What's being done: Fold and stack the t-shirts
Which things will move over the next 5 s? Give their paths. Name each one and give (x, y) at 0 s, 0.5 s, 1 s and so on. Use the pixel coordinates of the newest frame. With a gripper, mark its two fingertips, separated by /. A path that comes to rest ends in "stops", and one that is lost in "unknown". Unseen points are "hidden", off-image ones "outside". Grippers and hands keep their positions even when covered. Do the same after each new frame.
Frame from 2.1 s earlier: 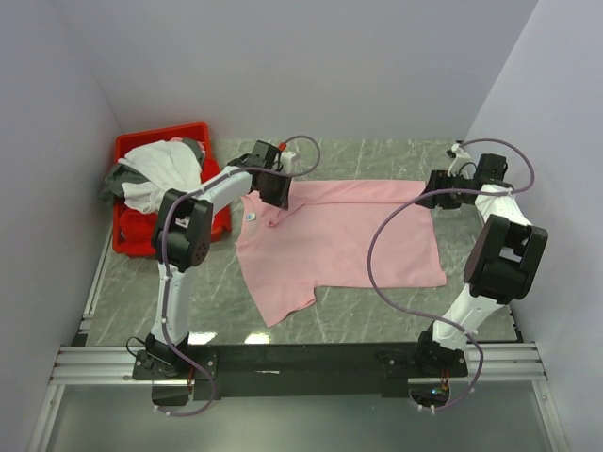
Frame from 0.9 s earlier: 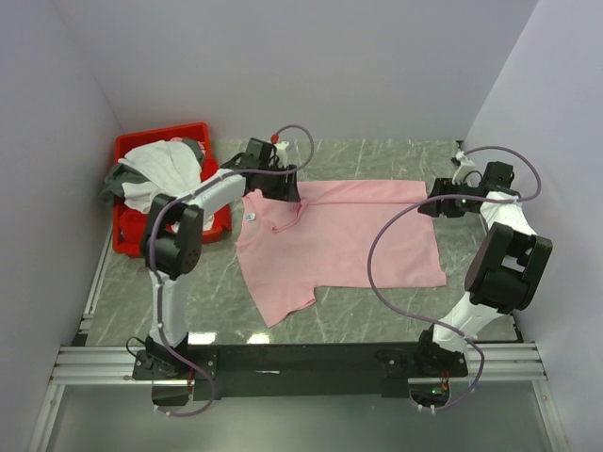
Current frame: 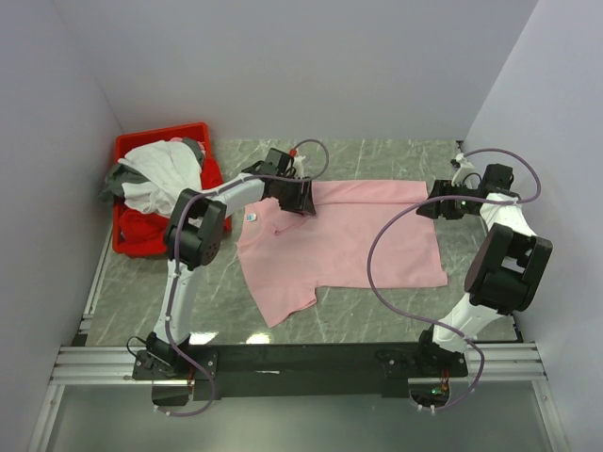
robot's left gripper: (305, 213)/(316, 214) (312, 218)/(323, 219) (306, 214)/(321, 219) (270, 239)/(288, 238) (266, 336)/(281, 328) (266, 333)/(276, 327) (268, 326)/(276, 321) (273, 321)/(273, 321) (271, 302)/(271, 302) (277, 293)/(277, 293) (278, 292)/(278, 292)
robot's right gripper: (417, 211)/(431, 211) (418, 211)/(432, 211) (413, 220)/(429, 217) (400, 284)/(405, 258) (376, 284)/(379, 258) (374, 277)/(381, 252) (376, 276)/(384, 251) (381, 278)/(389, 253) (428, 281)/(432, 261) (440, 287)/(441, 269) (440, 291)/(440, 278)

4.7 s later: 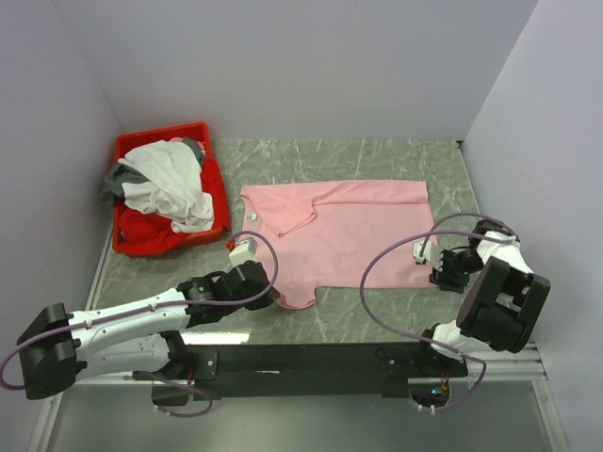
pink t-shirt: (334, 237) (334, 237) (334, 237) (334, 237) (334, 237) (335, 236) (336, 233) (339, 226) (339, 223) stops
robot's left gripper: (278, 293)/(278, 293) (277, 293)/(277, 293) (275, 291)/(275, 291) (272, 292)/(272, 292) (271, 292)/(271, 292) (274, 286)/(274, 286) (272, 268)/(272, 268) (265, 245)/(265, 245) (273, 216)/(273, 216) (279, 202)/(279, 202) (277, 195)/(277, 195)
robot's right gripper: (441, 289)/(442, 273) (439, 290)/(440, 276) (432, 282)/(435, 265) (435, 295)/(436, 284) (438, 287)/(438, 287) (436, 279)/(436, 279) (435, 261)/(435, 261) (433, 249)/(433, 249) (432, 235)/(432, 235) (431, 228)/(431, 228) (430, 227)/(430, 227)

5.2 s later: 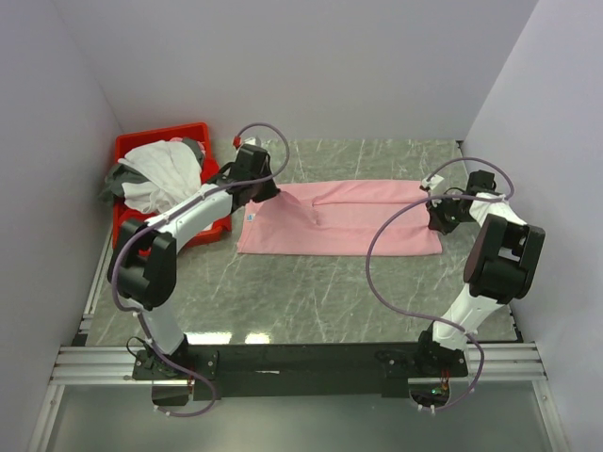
pink t-shirt: (339, 218) (339, 218) (339, 218) (339, 218) (339, 218) (339, 218) (339, 218) (341, 225) (346, 241) stops
robot's left gripper: (278, 192)/(278, 192) (281, 188)/(281, 188) (261, 180)/(278, 173) (236, 219)/(255, 211) (237, 262)/(250, 251) (250, 251)/(262, 241) (235, 233)/(252, 223) (234, 223)/(253, 214) (240, 213)/(261, 204) (231, 233)/(251, 224) (238, 243)/(257, 234)
robot's right gripper: (429, 227)/(429, 227) (426, 224)/(426, 224) (434, 209)/(441, 206) (430, 230)/(438, 227) (387, 267)/(394, 252) (390, 261)/(395, 244) (405, 256)/(407, 243) (408, 266)/(408, 266) (396, 282)/(397, 267) (327, 193)/(337, 187) (314, 195)/(326, 193)

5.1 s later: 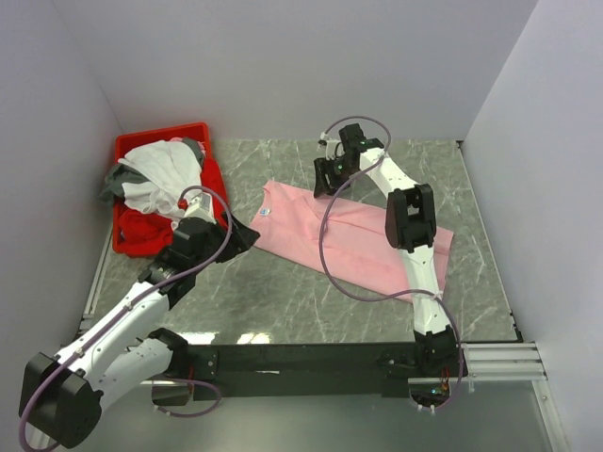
pink t-shirt: (350, 240) (350, 240) (357, 228) (372, 220) (372, 220) (372, 220) (358, 216) (340, 210) (334, 207) (332, 210) (325, 229)
robot's left gripper: (239, 243)/(258, 233) (241, 243)/(259, 233) (247, 242)/(265, 232) (281, 216)/(294, 209) (286, 200)/(297, 194) (288, 184)/(293, 181) (280, 182)/(280, 182) (244, 183)/(252, 178) (225, 150)/(246, 142) (207, 191)/(229, 185) (229, 203)/(247, 204)
robot's right gripper: (314, 198)/(326, 195) (320, 199)/(320, 199) (342, 177)/(342, 177) (369, 164)/(376, 167) (377, 186)/(396, 175) (374, 234)/(389, 214) (376, 243)/(391, 221) (376, 257)/(386, 232) (362, 293)/(370, 269) (363, 278)/(364, 276) (320, 307)/(320, 307)

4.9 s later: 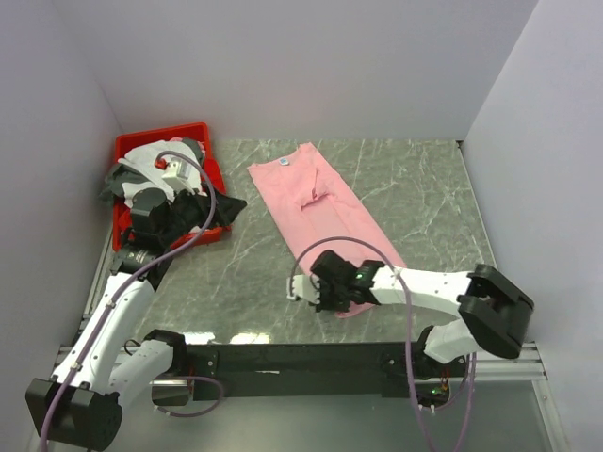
pink t-shirt: (326, 228) (322, 239) (322, 239) (322, 239) (322, 239) (322, 239) (320, 237) (314, 225) (310, 208) (309, 204) (308, 202)
robot's left gripper: (225, 201)/(245, 202) (244, 203)/(260, 213) (313, 266)/(319, 292) (315, 321)/(315, 339) (317, 314)/(319, 323) (315, 318)/(315, 319) (314, 312)/(314, 313) (305, 272)/(305, 273) (285, 213)/(286, 214) (282, 204)/(282, 204) (280, 200)/(280, 200)
robot's right gripper: (329, 304)/(329, 304) (312, 307)/(310, 281) (382, 297)/(381, 267) (392, 307)/(387, 279) (393, 316)/(385, 288) (384, 314)/(376, 297) (377, 300)/(377, 299) (362, 256)/(362, 256) (339, 207)/(339, 207) (336, 192)/(336, 192) (332, 183)/(332, 183)

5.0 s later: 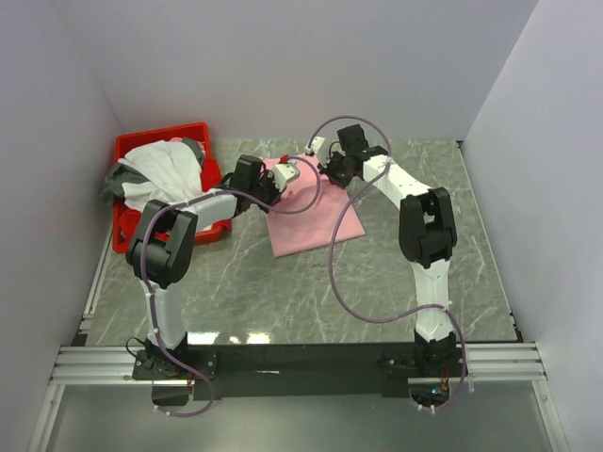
pink t-shirt: (308, 202) (308, 202) (308, 202) (308, 202) (305, 200) (322, 226) (326, 231) (326, 227) (321, 214) stops
robot's left gripper: (280, 200)/(280, 200) (248, 162)/(270, 177) (286, 233)/(292, 255) (282, 237)/(287, 254) (281, 244)/(281, 244) (302, 279)/(302, 279) (299, 290)/(299, 290) (285, 205)/(285, 205) (281, 199)/(281, 199) (282, 192)/(282, 192) (260, 159)/(283, 174)
robot's right gripper: (332, 183)/(332, 183) (333, 178)/(345, 165) (351, 249)/(348, 228) (350, 238)/(347, 220) (346, 228)/(346, 228) (367, 279)/(367, 279) (375, 274)/(375, 274) (348, 186)/(348, 186) (345, 184)/(345, 184) (347, 177)/(347, 177) (349, 177)/(367, 168)

